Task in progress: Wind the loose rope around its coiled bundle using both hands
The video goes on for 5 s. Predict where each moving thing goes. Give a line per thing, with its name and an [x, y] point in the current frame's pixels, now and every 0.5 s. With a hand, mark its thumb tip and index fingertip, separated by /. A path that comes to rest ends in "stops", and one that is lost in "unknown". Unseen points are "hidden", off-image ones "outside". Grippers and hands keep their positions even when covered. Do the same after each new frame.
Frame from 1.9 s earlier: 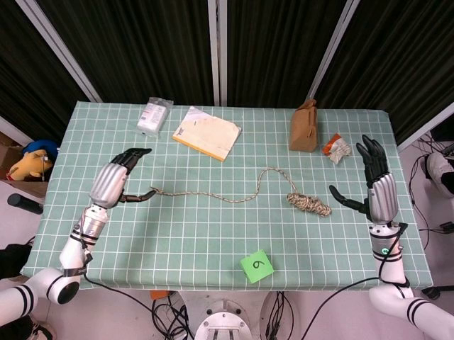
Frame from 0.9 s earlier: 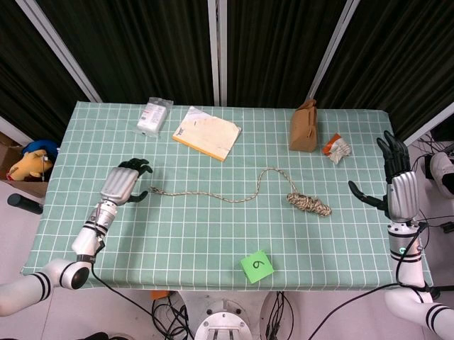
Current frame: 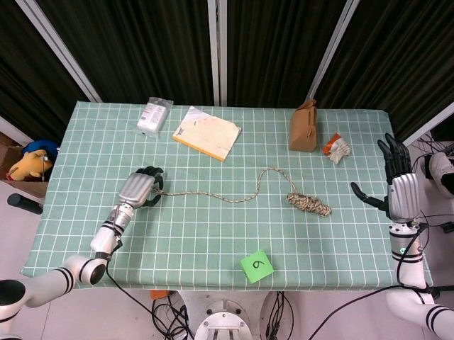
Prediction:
coiled beige rope bundle: [307, 203] [307, 203] [307, 203] [307, 203] [307, 203] [307, 203] [307, 203] [307, 202] [307, 198] [303, 173] [289, 146]
left robot hand: [160, 193]/[161, 188] [160, 193]/[160, 188] [158, 192]/[159, 187] [153, 188]/[153, 184] [148, 186]/[149, 182] [146, 186]/[146, 181] [145, 185]/[145, 181] [144, 184]/[144, 180] [137, 177]/[137, 173] [124, 168]/[123, 164] [127, 176]/[126, 171]
right robot hand: [352, 183]/[378, 141] [351, 184]/[376, 142] [349, 185]/[373, 143] [343, 199]/[356, 157] [330, 214]/[335, 179] [318, 216]/[320, 193] [313, 214]/[314, 196] [313, 212]/[315, 196] [312, 207]/[316, 192] [307, 184]/[313, 169] [293, 160]/[301, 142]

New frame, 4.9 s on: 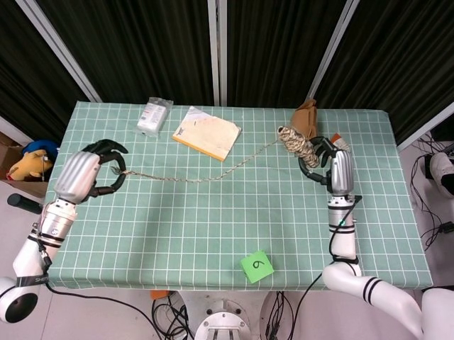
coiled beige rope bundle: [297, 145] [258, 148] [223, 158] [198, 186] [194, 206] [218, 209] [241, 199] [260, 177] [271, 155] [256, 135] [222, 144]
left robot hand: [123, 174]/[123, 169] [139, 182]/[139, 177] [162, 180]/[162, 174] [199, 145]/[198, 139] [206, 99]/[204, 93] [146, 79]/[144, 73] [118, 101]/[115, 96] [115, 121]/[113, 116] [118, 144]/[116, 139] [136, 171]/[135, 166] [182, 185]/[183, 179]
right robot hand: [300, 159]/[309, 142] [264, 160]/[270, 143] [231, 168]/[232, 150] [208, 193]/[205, 176] [204, 213]/[200, 195] [228, 218]/[227, 197] [250, 210]/[250, 187] [265, 192]/[270, 167] [275, 171]/[282, 147] [261, 150]/[266, 130] [233, 161]/[234, 137]

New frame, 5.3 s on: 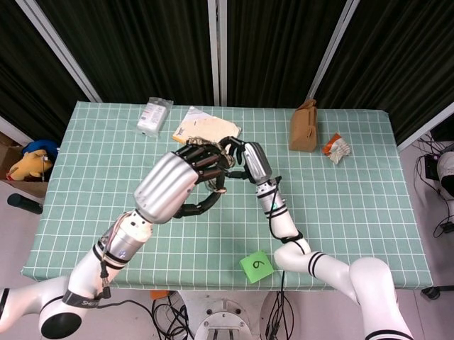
coiled beige rope bundle: [209, 151] [190, 175] [199, 196] [212, 202] [232, 183] [251, 171] [253, 152] [241, 136] [221, 138] [200, 157] [187, 174]
left robot hand: [219, 193]/[220, 187] [251, 169]/[252, 164] [225, 131]/[224, 126] [181, 100]/[178, 95] [148, 101]/[143, 97] [137, 108]/[133, 104] [148, 129]/[147, 125] [170, 156]/[170, 151] [198, 175]/[199, 169] [223, 173]/[225, 167] [244, 157]/[244, 151]
right robot hand: [226, 174]/[221, 144] [204, 193]/[207, 168] [207, 207]/[208, 183] [223, 215]/[220, 188] [239, 198]/[240, 172] [256, 186]/[260, 162] [257, 169]/[263, 145] [245, 152]/[251, 132] [229, 154]/[231, 133] [212, 176]/[212, 150] [197, 191]/[201, 167]

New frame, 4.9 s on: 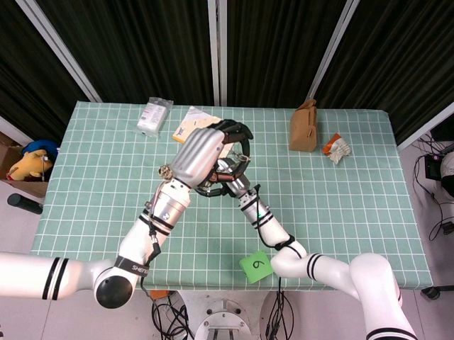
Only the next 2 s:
coiled beige rope bundle: [186, 172] [194, 190] [200, 194] [214, 183] [224, 169]
left robot hand: [246, 161]/[246, 155] [228, 130]/[227, 124] [204, 122]/[202, 116] [190, 126]/[188, 120] [182, 136]/[182, 131]
right robot hand: [196, 189]/[201, 165] [203, 200]/[200, 178] [211, 207]/[209, 183] [224, 198]/[223, 173] [233, 184]/[235, 159]

